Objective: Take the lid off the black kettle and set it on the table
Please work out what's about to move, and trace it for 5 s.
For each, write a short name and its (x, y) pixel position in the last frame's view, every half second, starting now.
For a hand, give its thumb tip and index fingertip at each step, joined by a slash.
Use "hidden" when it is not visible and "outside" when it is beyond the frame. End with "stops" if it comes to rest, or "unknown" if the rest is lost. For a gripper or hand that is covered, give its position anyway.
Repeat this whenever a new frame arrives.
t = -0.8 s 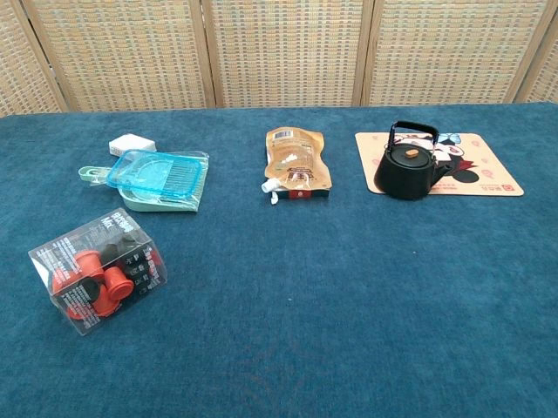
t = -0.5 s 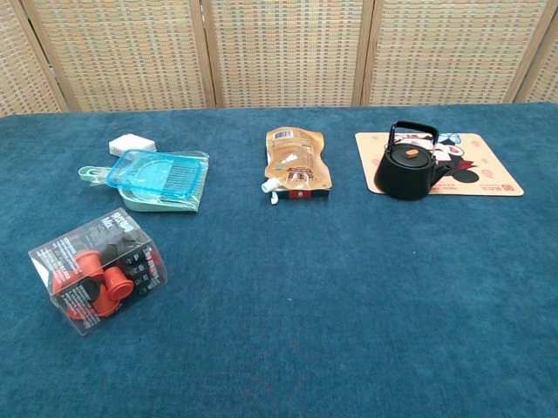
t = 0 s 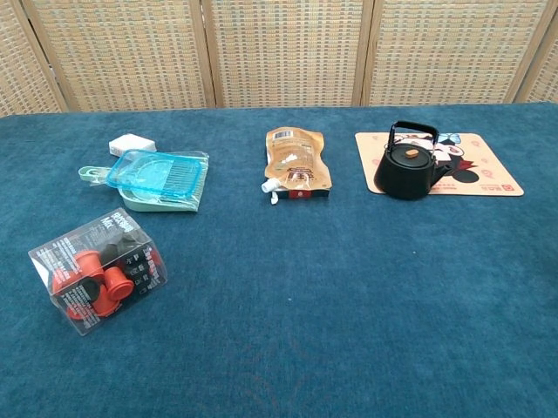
black kettle lid with wooden knob: (411, 156) (411, 156) (411, 156) (416, 158) (421, 160) stops
black kettle: (410, 168) (410, 168) (410, 168) (416, 170) (420, 172) stops
five-fingered robot hand: outside (452, 56)/(403, 50) (416, 102)/(382, 102) (418, 123)/(398, 130) (426, 128)/(405, 109) (430, 139)/(413, 110) (422, 151)/(415, 131) (412, 151)/(410, 140) (414, 156)/(412, 148) (416, 160)/(414, 154) (418, 159)/(416, 154)

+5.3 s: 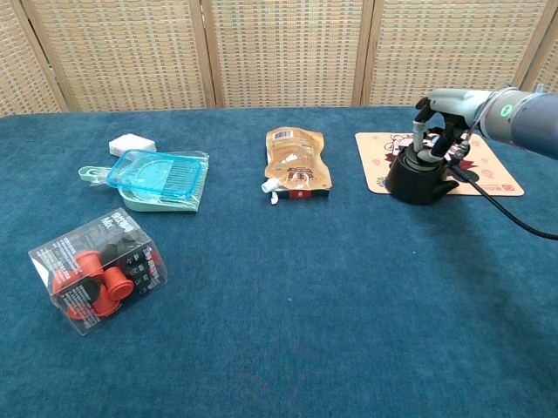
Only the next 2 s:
black kettle lid with wooden knob: (424, 158) (431, 140) (479, 215) (487, 263) (486, 263)
five-fingered robot hand: (419, 154)/(418, 150) (430, 139)/(424, 134) (480, 218)/(470, 212) (499, 249)/(435, 178) outside

